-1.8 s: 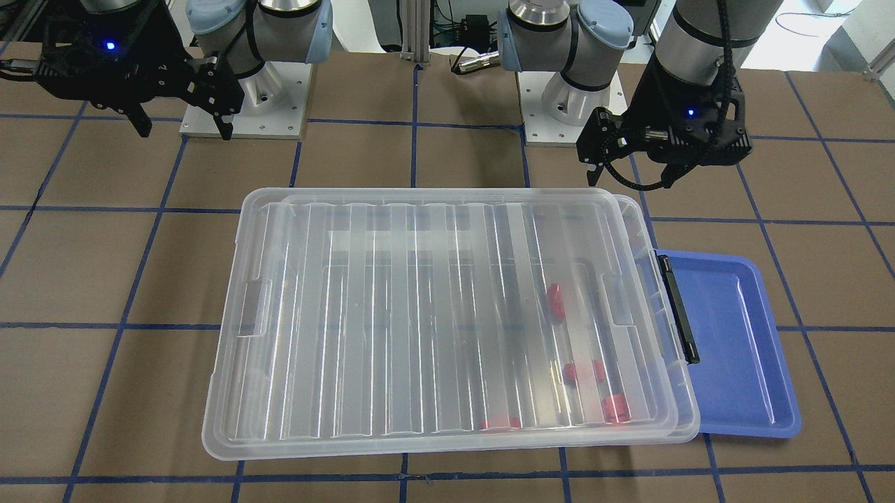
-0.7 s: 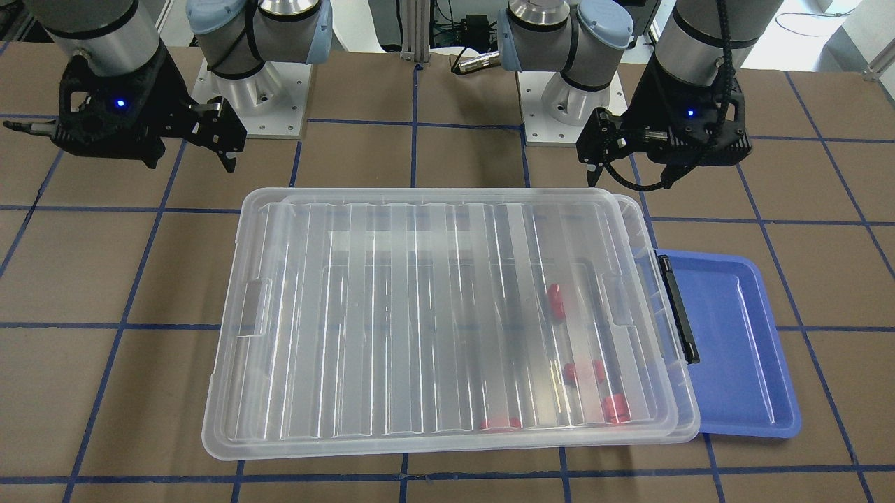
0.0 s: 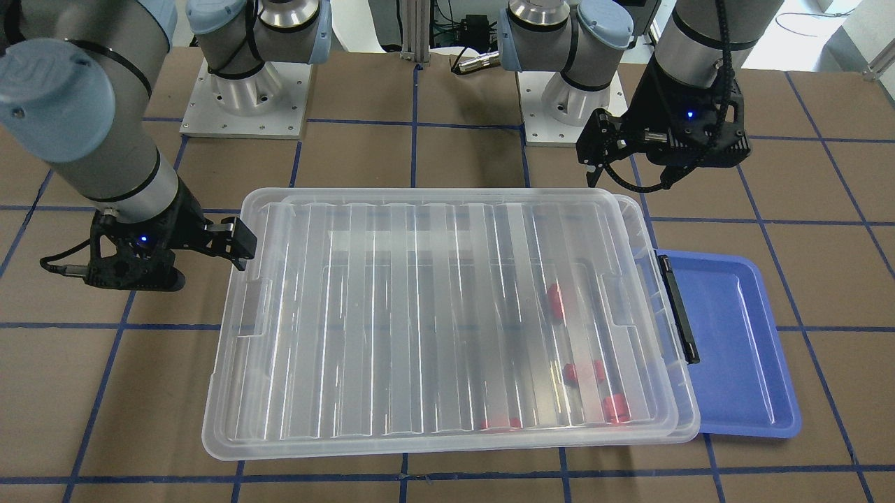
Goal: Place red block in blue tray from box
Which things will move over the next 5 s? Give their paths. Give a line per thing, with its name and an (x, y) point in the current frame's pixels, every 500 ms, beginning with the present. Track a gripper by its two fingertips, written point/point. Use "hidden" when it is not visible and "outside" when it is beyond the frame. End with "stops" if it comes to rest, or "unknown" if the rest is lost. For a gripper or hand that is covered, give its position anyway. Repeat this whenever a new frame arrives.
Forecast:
clear plastic box lid: (447, 320) (447, 320) (441, 321) (424, 322) (407, 324) (384, 324) (362, 324) (345, 323) (328, 322) (315, 321) (305, 319)
robot's right gripper: (239, 261)/(173, 258) (247, 289)/(184, 286) (248, 300)/(185, 298) (231, 306)/(168, 303) (214, 308)/(151, 303) (187, 308)/(124, 300) (166, 305)/(101, 298) (149, 303)/(81, 296) (128, 300)/(59, 295) (118, 299)/(48, 295) (110, 297)/(39, 295)

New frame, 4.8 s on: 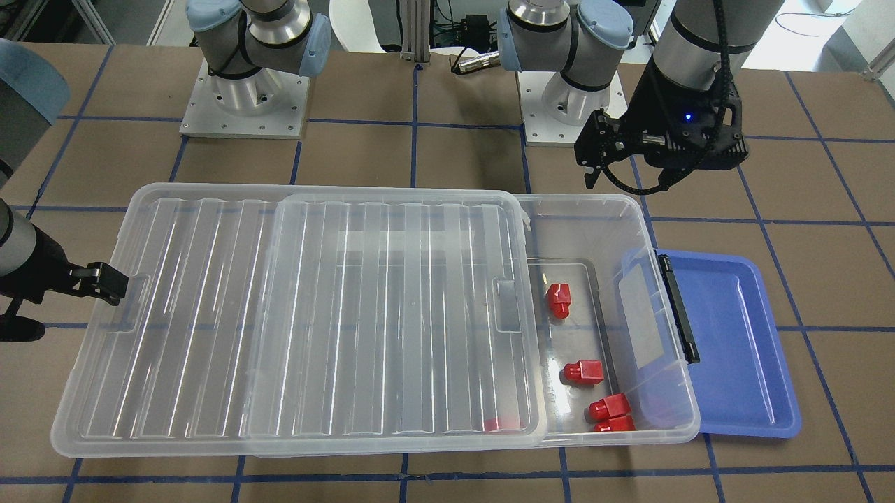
robot's left gripper: (657, 187)/(590, 185) (656, 188)/(589, 186) (642, 203)/(579, 201) (621, 244)/(563, 242) (604, 268)/(550, 265) (594, 284)/(543, 281) (587, 290)/(538, 288) (582, 294)/(535, 292) (578, 293)/(533, 292) (565, 295)/(545, 295) (569, 294)/(551, 293)
robot's right gripper: (114, 298)/(43, 295) (108, 296)/(36, 294) (101, 293)/(27, 290) (99, 274)/(23, 271) (92, 226)/(11, 219) (96, 202)/(16, 193) (107, 209)/(29, 201) (112, 211)/(36, 204) (117, 210)/(42, 204) stops

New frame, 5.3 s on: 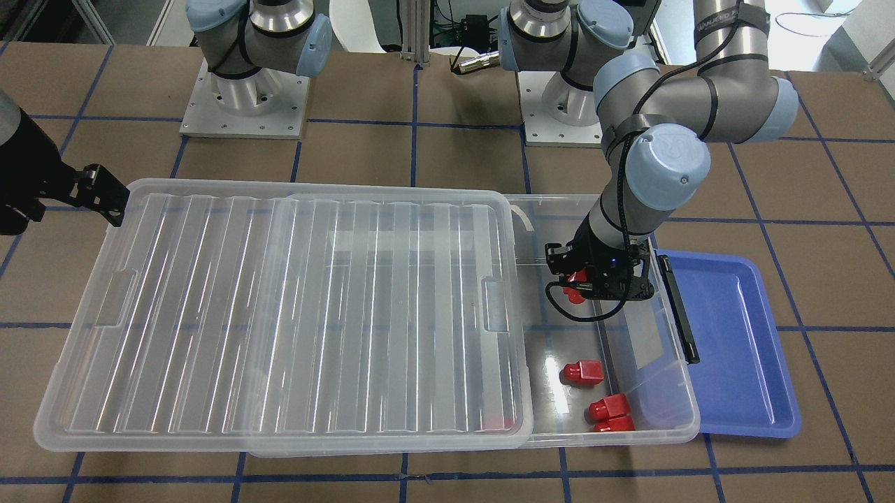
clear plastic box lid: (295, 317) (295, 317) (298, 317) (301, 317) (305, 317) (342, 319) (383, 320) (419, 321) (433, 320) (443, 320) (449, 320)
red block: (575, 286) (623, 261) (657, 279) (689, 301) (721, 323) (721, 327) (717, 328) stops
robot's left gripper: (579, 281)/(560, 281) (626, 252)/(604, 251) (716, 253)/(694, 251) (747, 286)/(727, 281) (730, 320)/(713, 315) (741, 330)/(705, 319) (774, 313)/(724, 298) (793, 278)/(737, 263) (775, 249)/(711, 234) (716, 228)/(650, 217) (659, 213)/(593, 204)
robot's right gripper: (116, 220)/(43, 213) (77, 239)/(7, 230) (70, 251)/(5, 242) (82, 275)/(19, 267) (102, 277)/(39, 271) (131, 282)/(68, 280) (171, 286)/(107, 283) (208, 286)/(145, 281) (222, 286)/(159, 280) (225, 285)/(163, 281) (209, 235)/(140, 230)

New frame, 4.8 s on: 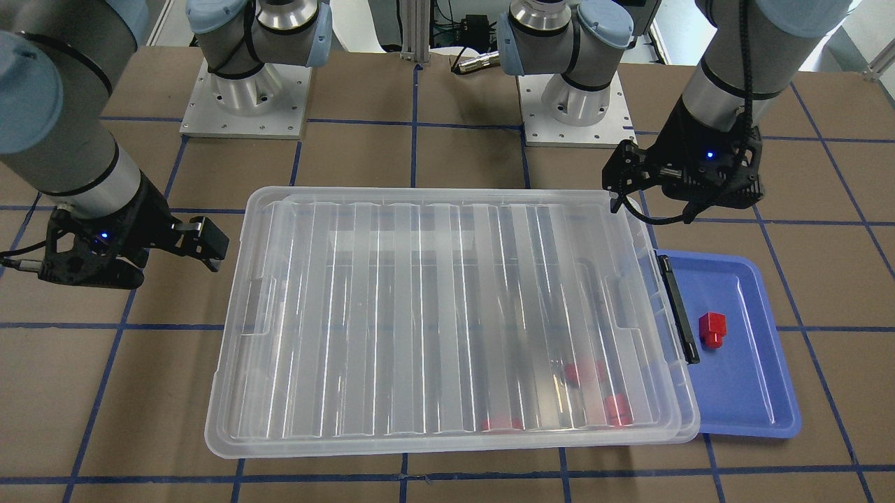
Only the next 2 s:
robot's left gripper: (684, 220)/(619, 210) (633, 200)/(568, 192) stops
robot's right gripper: (215, 267)/(149, 262) (212, 199)/(143, 192) (232, 181)/(164, 172) (230, 173)/(161, 163) (229, 172)/(160, 162)

